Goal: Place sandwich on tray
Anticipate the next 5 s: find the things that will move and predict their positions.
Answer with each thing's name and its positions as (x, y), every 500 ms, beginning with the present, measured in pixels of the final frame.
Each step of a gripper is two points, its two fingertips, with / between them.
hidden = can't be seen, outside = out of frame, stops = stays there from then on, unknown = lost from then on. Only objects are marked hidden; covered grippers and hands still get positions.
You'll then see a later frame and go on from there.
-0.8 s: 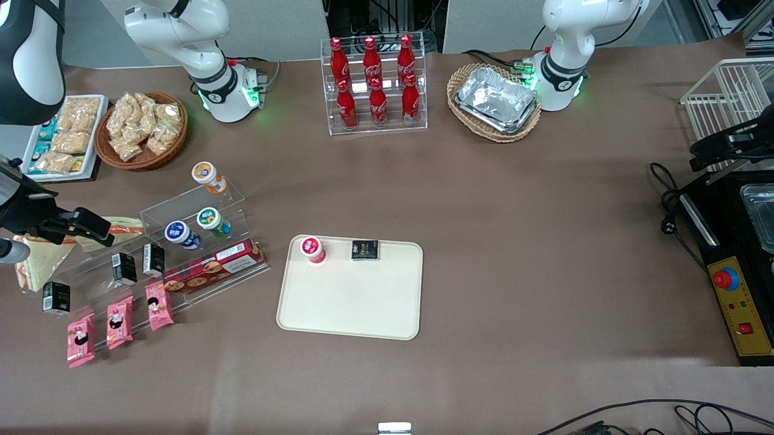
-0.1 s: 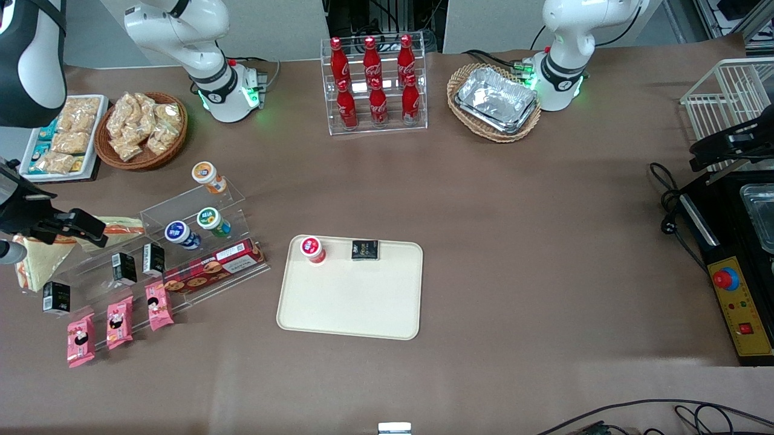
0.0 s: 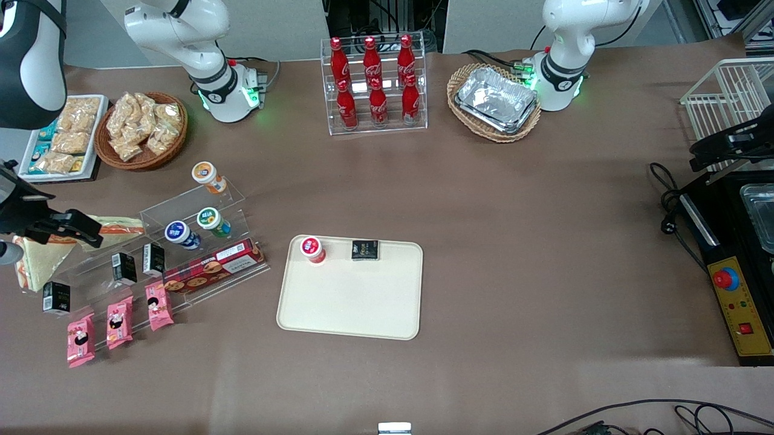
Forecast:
triangular sandwich: (40, 259) (40, 259) (40, 259) (40, 259) (40, 259) (40, 259) (40, 259) (38, 258) (24, 261) (91, 275) (177, 287)
gripper: (54, 240)/(101, 243) outside/(18, 236) outside outside outside/(10, 243) outside/(21, 249) (18, 239)/(39, 257) (26, 247)/(41, 259) (13, 256)/(20, 261) (46, 279)/(50, 283) (168, 285)/(171, 292)

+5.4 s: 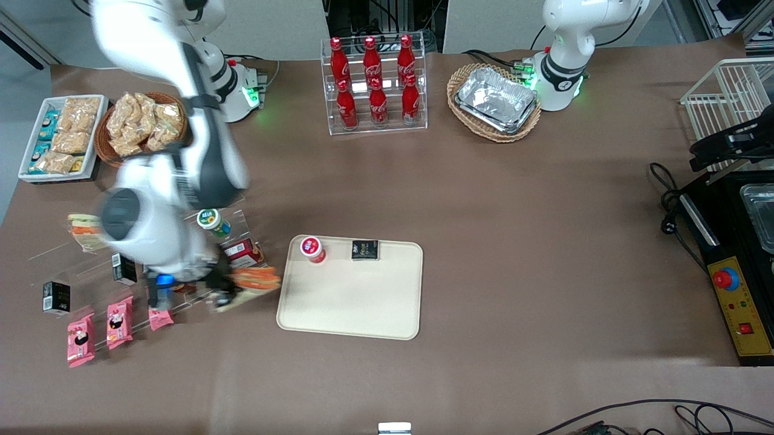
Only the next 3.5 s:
triangular sandwich: (247, 285) (314, 287) (332, 289) (345, 290) stops
gripper: (236, 284)/(237, 291) (313, 285)/(314, 292) (338, 289)/(338, 295) (343, 286)/(343, 305) (336, 278)/(339, 309) (298, 255)/(312, 289) (226, 234)/(255, 258) (127, 228)/(172, 233)

